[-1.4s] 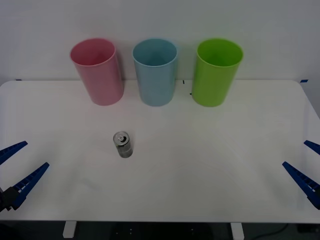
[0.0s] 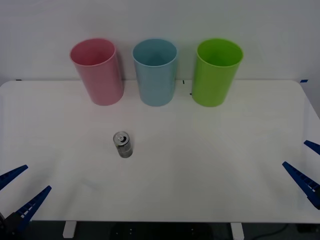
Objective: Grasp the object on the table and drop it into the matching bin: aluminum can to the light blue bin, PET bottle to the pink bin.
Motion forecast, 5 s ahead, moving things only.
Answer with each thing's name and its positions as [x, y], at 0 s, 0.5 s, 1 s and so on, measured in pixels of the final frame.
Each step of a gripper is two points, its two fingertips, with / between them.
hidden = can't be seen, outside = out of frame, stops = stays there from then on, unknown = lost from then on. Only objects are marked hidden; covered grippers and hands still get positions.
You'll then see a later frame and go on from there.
robot's left gripper: [48, 188]/[27, 168] [50, 194]/[27, 177] [69, 184]/[48, 167] [85, 173]/[65, 157] [103, 163]/[82, 147] [115, 157]/[96, 141] [122, 155]/[104, 138] [128, 154]/[111, 136] [133, 152]/[116, 133] [137, 152]/[121, 134] [134, 147]/[125, 136]

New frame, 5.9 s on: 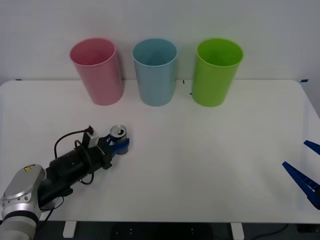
aluminum can: [119, 140] [113, 121] [107, 103] [108, 76] [113, 53] [124, 39] [135, 30] [145, 21] hidden hidden hidden
robot's left gripper: [127, 136]/[126, 135] [124, 120]/[122, 119] [115, 97]/[113, 96] [111, 66]/[109, 65] [121, 46]/[119, 46] [131, 32]/[129, 32] [142, 20]/[139, 19] [151, 16]/[149, 15] [152, 15]/[148, 15] [164, 17]/[139, 15] [164, 18]/[137, 16]

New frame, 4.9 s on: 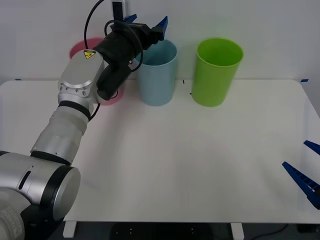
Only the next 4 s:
robot's left gripper: [165, 18]/[137, 16] [157, 23]/[132, 21] [141, 33]/[117, 29] [117, 50]/[95, 44] [87, 73]/[65, 63] [60, 101]/[39, 87] [35, 126]/[14, 108] [13, 148]/outside [3, 163]/outside

